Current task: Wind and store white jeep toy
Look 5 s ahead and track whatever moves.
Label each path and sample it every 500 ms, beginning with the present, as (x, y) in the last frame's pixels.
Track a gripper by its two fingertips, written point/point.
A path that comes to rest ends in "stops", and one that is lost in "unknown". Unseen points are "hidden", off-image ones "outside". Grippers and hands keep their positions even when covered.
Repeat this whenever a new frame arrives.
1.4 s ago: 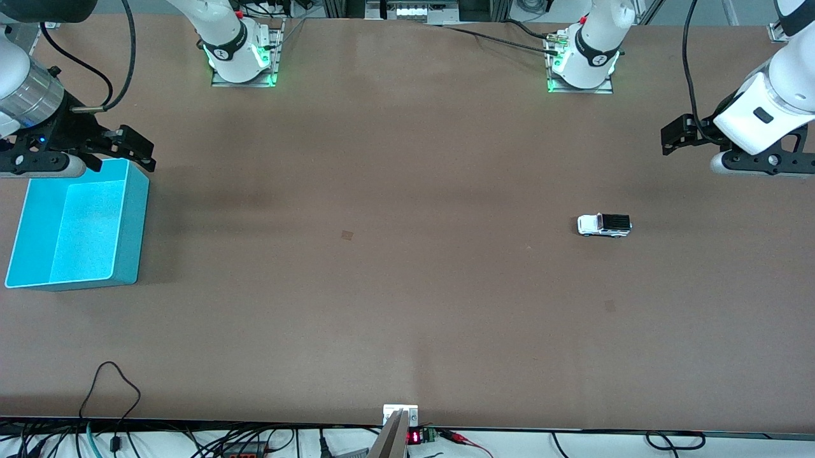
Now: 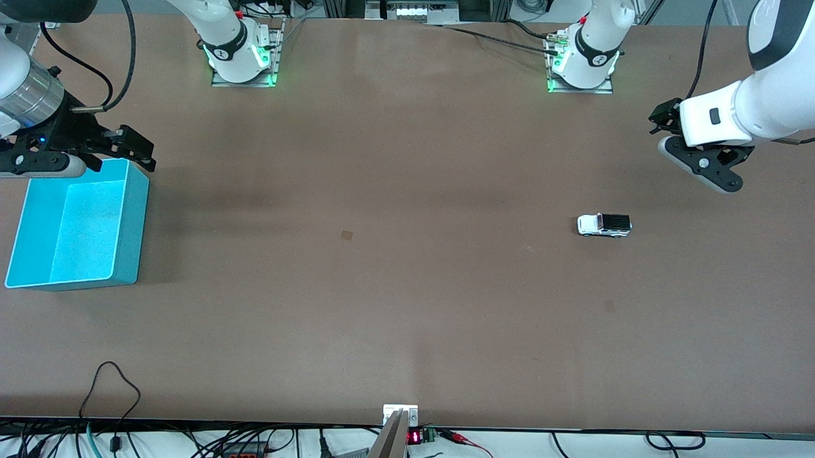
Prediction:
white jeep toy: (604, 225) (604, 225) (604, 225) (604, 225) (604, 225) (604, 225) (605, 225) (625, 226) (646, 227) (666, 228) (681, 229)
robot's left gripper: (655, 130)/(695, 157) (645, 155)/(672, 189) (626, 182)/(642, 216) (629, 198)/(637, 232) (617, 206)/(623, 238) (607, 206)/(611, 236) (606, 215)/(608, 231) (607, 215)/(608, 231) (630, 216)/(631, 233) (674, 221)/(675, 237) (691, 222)/(693, 239)

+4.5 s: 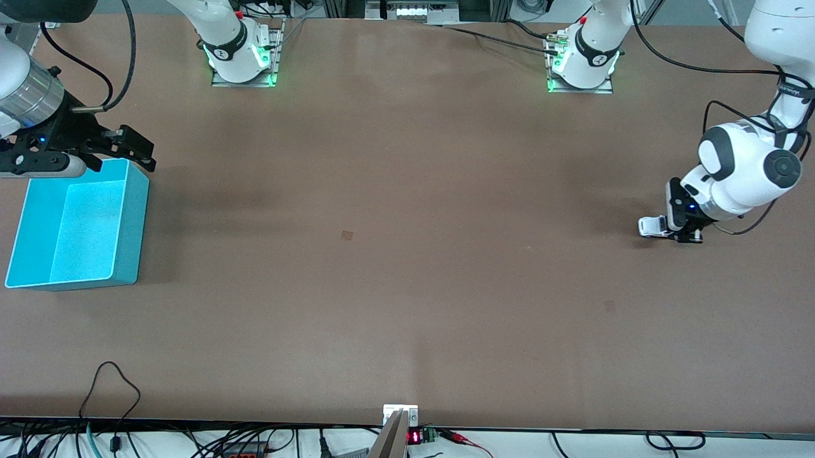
white jeep toy: (665, 228) (680, 229) (669, 227) (638, 225) (589, 219) (500, 209) (404, 198) (302, 186) (214, 175) (159, 166) (154, 165)
robot's left gripper: (670, 220)/(672, 237) (691, 222)/(693, 239) (688, 220)/(690, 246) (695, 217)/(695, 251) (696, 202)/(698, 238) (676, 193)/(693, 226) (665, 178)/(698, 203) (655, 175)/(701, 189) (692, 182)/(742, 187) (685, 157)/(735, 162) (682, 150)/(732, 155)

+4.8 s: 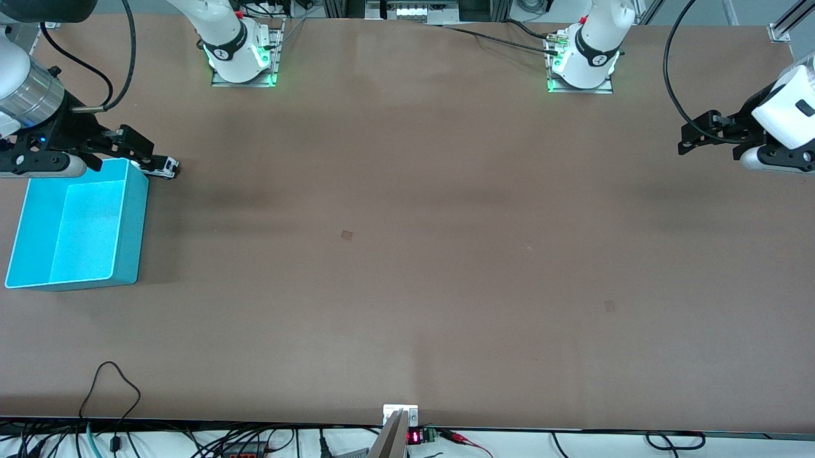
robot's right gripper: (99, 166)/(148, 166) (99, 166)/(149, 166) (122, 162)/(168, 155) (135, 175)/(169, 149) (145, 191)/(164, 158) (151, 188)/(163, 157) (157, 183)/(166, 153) (156, 180)/(164, 151) (160, 175)/(165, 158) (170, 178)/(175, 161) (169, 181)/(179, 165)

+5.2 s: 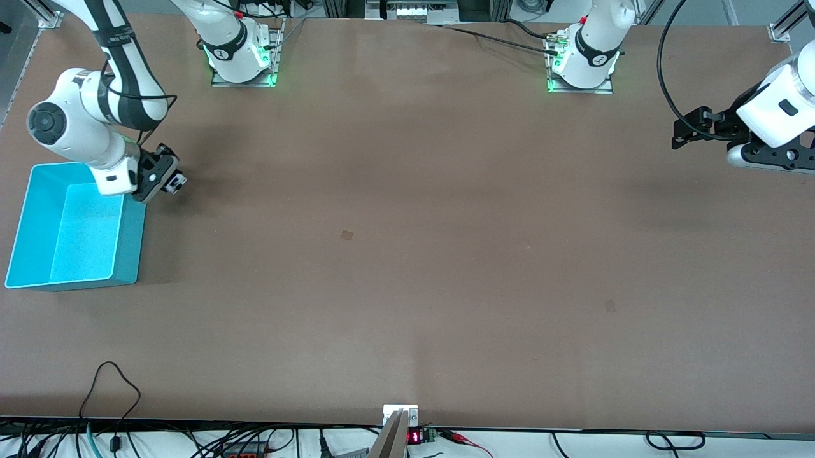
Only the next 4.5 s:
white jeep toy: (164, 174) (147, 188) (120, 192) (93, 192) (93, 192) (98, 195) stops
robot's right gripper: (161, 189)/(174, 173) (139, 203)/(158, 192) (106, 205)/(128, 198) (80, 205)/(101, 202) (81, 204)/(101, 202) (86, 205)/(106, 204) (59, 214)/(94, 209) (31, 224)/(72, 212) (49, 218)/(97, 207) (75, 186)/(125, 182)

